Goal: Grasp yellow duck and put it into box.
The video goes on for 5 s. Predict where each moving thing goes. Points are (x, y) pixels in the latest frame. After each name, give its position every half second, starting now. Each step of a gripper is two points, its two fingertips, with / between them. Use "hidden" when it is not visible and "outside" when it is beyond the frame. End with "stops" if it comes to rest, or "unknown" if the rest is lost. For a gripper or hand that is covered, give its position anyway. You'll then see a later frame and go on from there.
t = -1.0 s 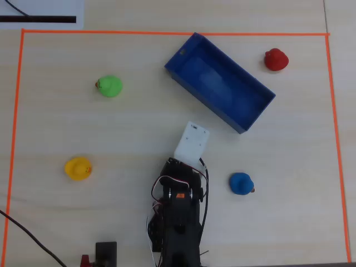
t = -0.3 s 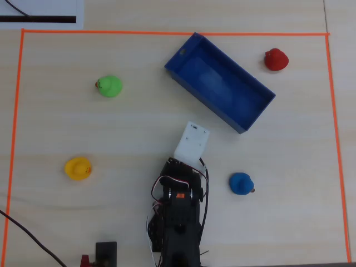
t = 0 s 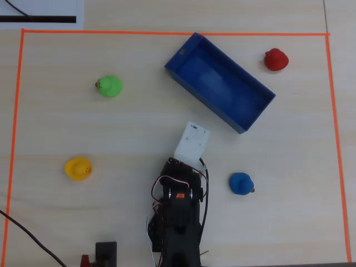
gripper: (180, 165)/(179, 164) (180, 165)/(179, 164) (180, 165)/(179, 164) (180, 165)/(179, 164) (180, 165)/(179, 164) (176, 151)/(155, 145) (124, 155)/(91, 154) (99, 162)/(67, 162) (104, 168)/(73, 167) (97, 171)/(66, 170) (97, 173)/(68, 171)

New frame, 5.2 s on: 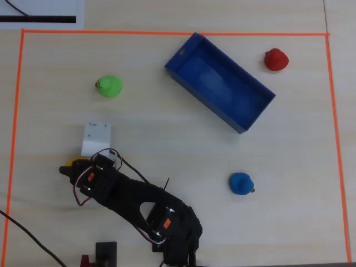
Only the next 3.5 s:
yellow rubber duck: (78, 169) (85, 166) (160, 124) (235, 81) (229, 91) stops
gripper: (95, 171)/(66, 169) (94, 169)/(90, 168) (151, 86)/(148, 84) (238, 87)/(236, 85) (238, 98)/(226, 84) (184, 130)/(184, 130) (171, 165)/(171, 165) (172, 164)/(171, 163)

